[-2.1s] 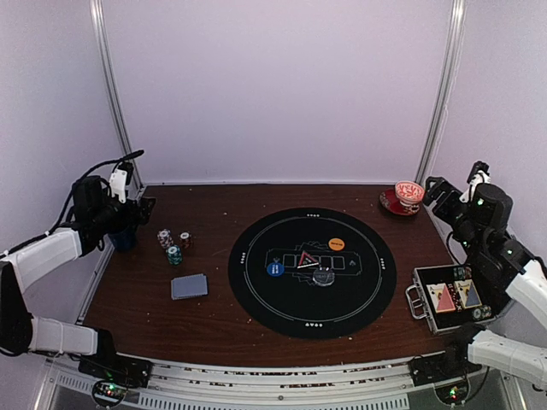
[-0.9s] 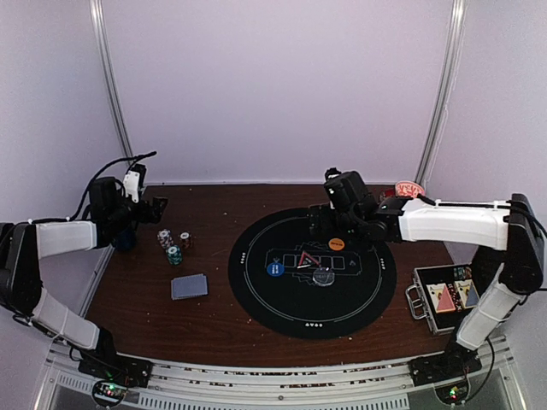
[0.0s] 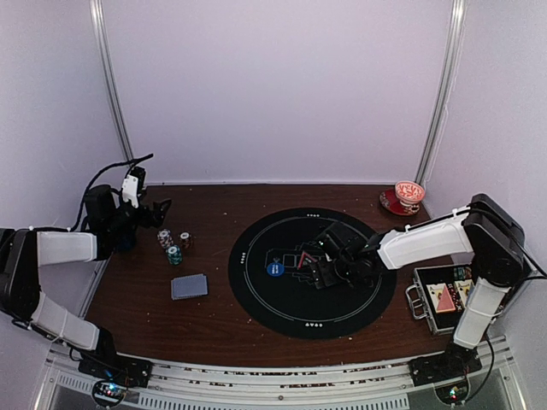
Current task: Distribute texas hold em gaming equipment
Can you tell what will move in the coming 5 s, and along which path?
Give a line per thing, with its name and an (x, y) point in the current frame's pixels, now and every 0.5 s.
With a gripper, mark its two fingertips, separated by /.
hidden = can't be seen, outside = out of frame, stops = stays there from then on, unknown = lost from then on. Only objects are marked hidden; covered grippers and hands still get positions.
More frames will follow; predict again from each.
right gripper: (317, 287)/(309, 266) (316, 289)/(309, 268) (317, 290)/(312, 271) (319, 291)/(314, 272) (317, 318)/(310, 300) (316, 339)/(308, 321) (318, 336)/(307, 314) (321, 301)/(314, 280) (323, 267)/(320, 246) (322, 254)/(322, 234) (322, 253)/(322, 234)

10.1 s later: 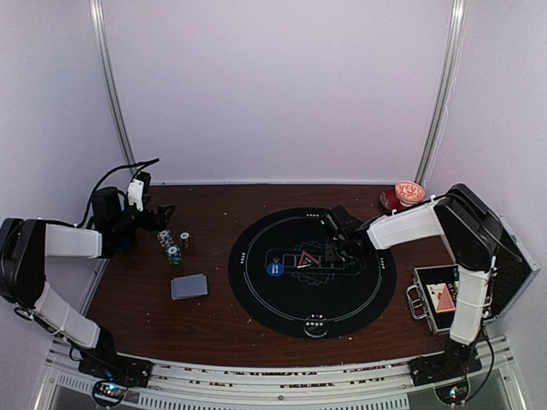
left gripper: (166, 225)/(175, 205) (166, 225)/(175, 205) (166, 225)/(175, 205) (166, 225)/(175, 205) (166, 225)/(175, 205) (167, 225)/(176, 206) (167, 225)/(176, 205) (167, 225)/(176, 206) (167, 225)/(176, 205) (168, 226)/(177, 207) (197, 232)/(202, 210)
right gripper: (327, 260)/(326, 246) (347, 269)/(346, 255) (369, 275)/(368, 261) (374, 272)/(374, 257) (360, 268)/(360, 250) (312, 262)/(309, 239) (296, 277)/(292, 253) (298, 276)/(294, 255) (314, 262)/(312, 242) (322, 246)/(321, 227) (327, 240)/(327, 219)

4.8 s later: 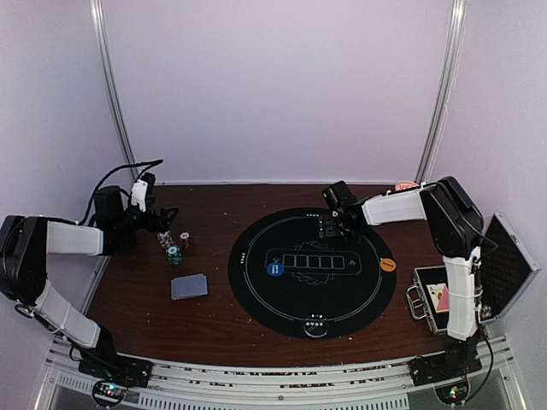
blue small blind button: (275, 269) (275, 269) (275, 269) (275, 269) (275, 269) (275, 270) (269, 266) hidden hidden (239, 256) (239, 256)
left gripper: (169, 227)/(179, 208) (229, 238)/(230, 212) (265, 272)/(270, 250) (278, 281)/(282, 259) (279, 279)/(282, 263) (278, 276)/(280, 264) (268, 272)/(271, 259) (243, 261)/(245, 250) (241, 261)/(246, 246) (197, 234)/(208, 222) (160, 233)/(172, 221)
right gripper: (320, 237)/(320, 219) (336, 244)/(336, 219) (344, 257)/(344, 231) (345, 258)/(346, 232) (345, 255)/(346, 230) (346, 254)/(347, 229) (345, 253)/(347, 228) (345, 253)/(347, 228) (345, 253)/(347, 228) (345, 254)/(346, 229) (342, 257)/(343, 232)

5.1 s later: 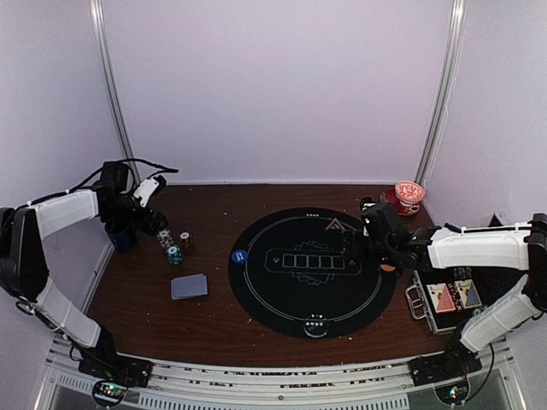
white striped poker chips: (163, 234) (163, 234) (163, 234) (163, 234) (163, 234) (163, 233) (163, 222) (199, 222) (226, 230) (239, 237) (241, 240)
left gripper: (156, 233)/(168, 222) (159, 237)/(171, 227) (159, 239)/(171, 230) (160, 241)/(171, 233) (160, 241)/(170, 233) (159, 238)/(168, 230) (159, 228)/(169, 220) (196, 228)/(207, 220) (223, 236)/(233, 228) (236, 243)/(246, 235) (238, 247)/(248, 239)

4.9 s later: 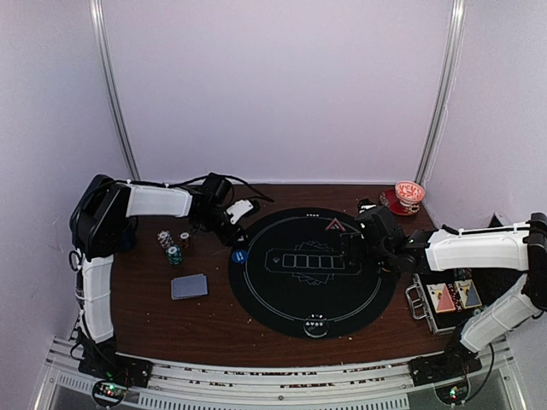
left gripper: (238, 247)/(248, 238) (238, 249)/(248, 240) (238, 249)/(248, 240) (236, 251)/(250, 239) (208, 245)/(221, 233) (179, 238)/(191, 227) (161, 238)/(173, 227) (161, 243)/(173, 233) stops

